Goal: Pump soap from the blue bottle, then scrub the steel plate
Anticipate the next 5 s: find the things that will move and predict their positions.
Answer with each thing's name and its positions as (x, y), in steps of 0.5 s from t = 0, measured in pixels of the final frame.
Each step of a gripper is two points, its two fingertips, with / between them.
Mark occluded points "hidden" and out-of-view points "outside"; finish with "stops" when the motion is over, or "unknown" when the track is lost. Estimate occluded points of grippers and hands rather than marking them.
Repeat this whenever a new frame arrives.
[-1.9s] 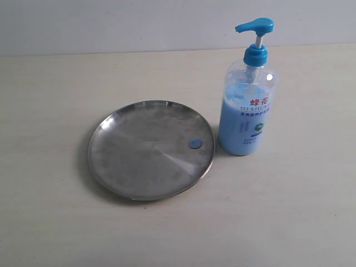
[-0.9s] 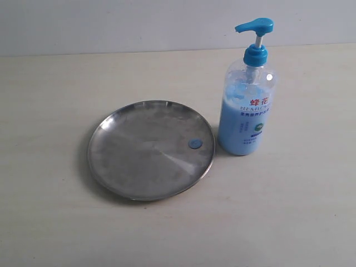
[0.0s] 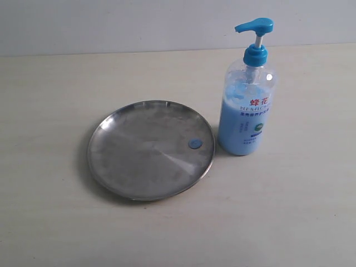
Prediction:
left gripper: outside outside outside outside outside outside (7, 41)/(5, 37) (33, 49)/(32, 45) (67, 67)/(66, 62) (101, 86)/(100, 81) (139, 103)/(139, 98)

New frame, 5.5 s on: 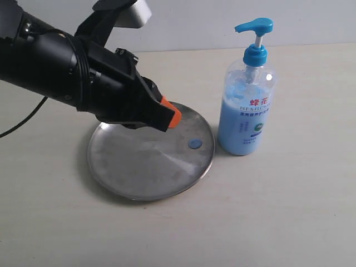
blue soap pump bottle: (247, 98) (247, 98) (247, 98) (247, 98) (247, 98) (247, 98) (247, 98) (247, 98) (246, 98) (241, 97) (237, 97)
left gripper: (178, 121)/(177, 116) (190, 110)/(189, 105) (200, 104)/(199, 99) (207, 106)/(206, 102) (214, 109)/(213, 105) (217, 97)/(216, 92) (221, 89)/(219, 85) (221, 87)/(219, 83) (221, 84)/(219, 80) stops
right gripper: outside outside outside outside outside (268, 129)/(270, 123) (240, 118)/(262, 111) (227, 118)/(266, 109) (220, 119)/(268, 109) (213, 114)/(264, 106) (210, 116)/(261, 105)

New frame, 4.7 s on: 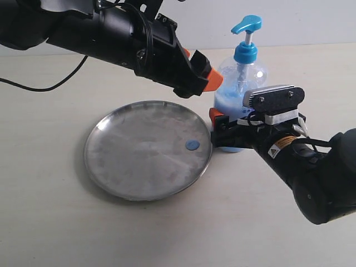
blue soap pump bottle: (239, 96) (236, 97) (234, 97) (231, 96) (233, 96) (234, 98) (235, 100) (234, 101) (227, 101) (219, 100) (217, 100)
round steel plate: (148, 150) (145, 151) (142, 151) stops
left gripper: (220, 83)/(218, 79) (220, 83)/(218, 79) (220, 83)/(218, 79) (220, 83)/(218, 79) (220, 83)/(218, 79) (214, 69)/(212, 65) (208, 55)/(206, 50) (202, 43)/(201, 39) outside outside outside
right gripper: (211, 112)/(263, 105) (210, 116)/(258, 103) (212, 115)/(251, 100) (207, 108)/(249, 97) (209, 108)/(250, 97) (209, 107)/(253, 99) (209, 106)/(256, 101) (208, 106)/(257, 102) (202, 107)/(251, 100) (196, 109)/(244, 97) (195, 109)/(243, 95)

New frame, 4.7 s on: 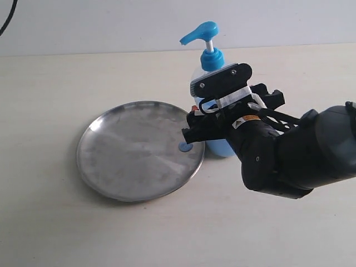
left gripper: outside outside (211, 16)/(210, 11) (212, 20)/(210, 15) (212, 25)/(210, 20) (210, 26)/(208, 22) (207, 25)/(206, 21) (206, 24)/(204, 19) (205, 23)/(204, 18) (205, 24)/(204, 20) (207, 27)/(206, 22)

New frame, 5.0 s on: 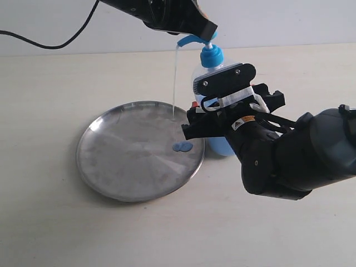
blue soap pump bottle: (216, 100) (215, 100) (216, 100) (218, 99) (227, 99) (239, 96) (243, 94) (243, 95) (245, 96) stops
left gripper: (207, 27)/(206, 22) (206, 27)/(205, 23) (207, 24)/(206, 19) (206, 14)/(205, 9) outside (165, 8)/(163, 3) (142, 19)/(140, 14) (124, 26)/(122, 22) (121, 27)/(120, 23) (116, 27)/(115, 21) (104, 22)/(103, 16)
right gripper: (194, 105)/(243, 95) (193, 105)/(243, 95) (193, 105)/(243, 95) (195, 104)/(244, 96) (203, 101)/(253, 98) (213, 96)/(264, 98) (216, 94)/(268, 96) (221, 92)/(270, 93) (230, 90)/(274, 88) (238, 90)/(274, 87) (238, 99)/(254, 96)

